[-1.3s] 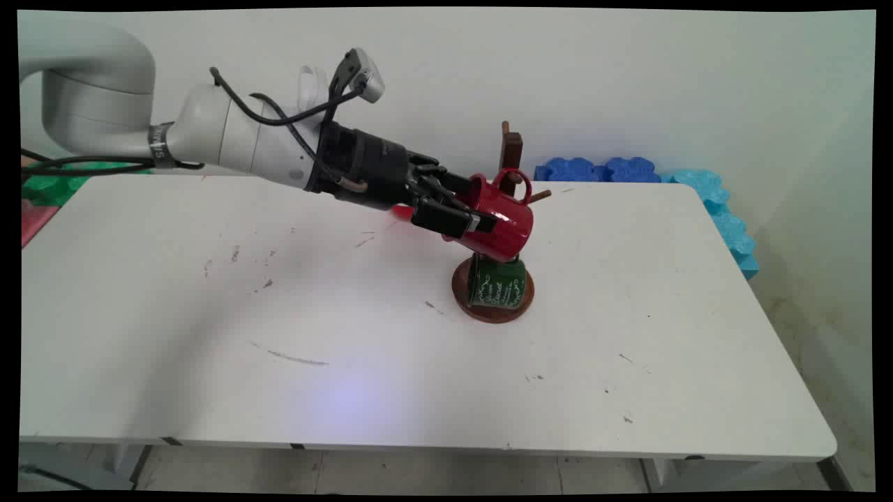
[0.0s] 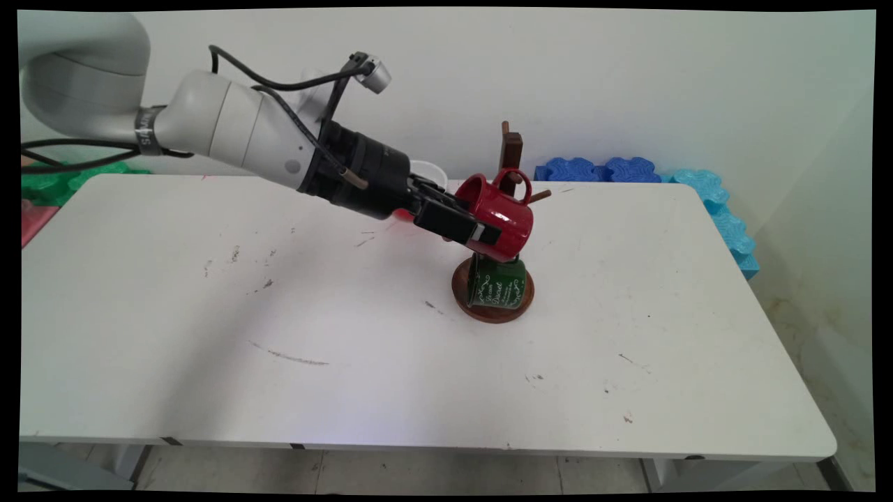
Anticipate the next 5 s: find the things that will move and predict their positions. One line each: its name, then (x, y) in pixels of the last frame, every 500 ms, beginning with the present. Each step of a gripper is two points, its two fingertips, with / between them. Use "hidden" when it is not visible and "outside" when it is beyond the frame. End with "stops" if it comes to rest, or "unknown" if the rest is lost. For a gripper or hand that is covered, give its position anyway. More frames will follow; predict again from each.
red mug: (494, 218) (494, 218) (494, 218) (494, 218) (495, 219) (496, 219) (501, 215) (505, 211) (507, 220) (508, 228) (504, 236)
robot gripper: (498, 237)/(483, 211) (502, 243)/(486, 215) (506, 249)/(489, 220) (508, 248)/(494, 226) (504, 240)/(500, 232) (504, 240)/(500, 233) (510, 238)/(506, 231) (514, 234)/(509, 226) (514, 244)/(510, 236) (514, 253)/(510, 245) (510, 262)/(505, 253)

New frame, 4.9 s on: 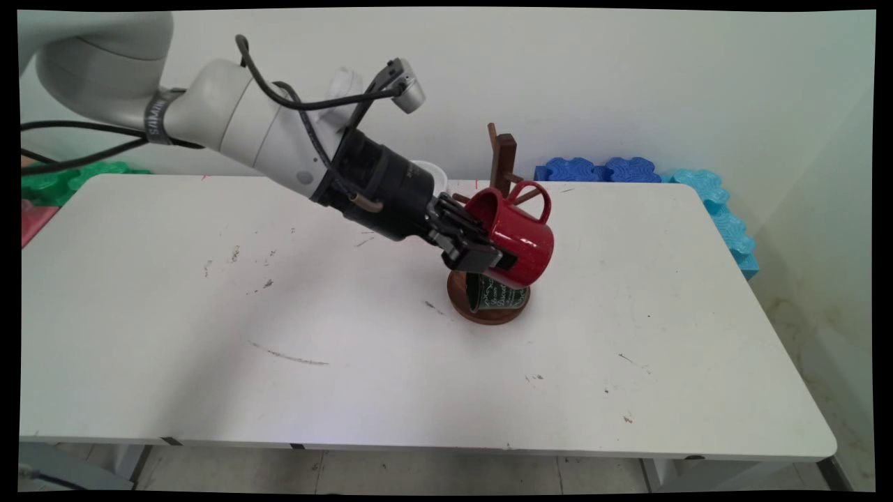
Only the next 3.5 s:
red mug: (509, 236) (473, 238) (436, 240) (404, 241) (386, 237) (371, 234) (368, 236) (366, 241)
robot gripper: (515, 262)/(511, 252) (475, 265)/(471, 254) (434, 267)/(431, 256) (398, 268)/(395, 257) (379, 264)/(376, 254) (363, 261)/(361, 251) (359, 262)/(358, 253) (357, 266)/(354, 258)

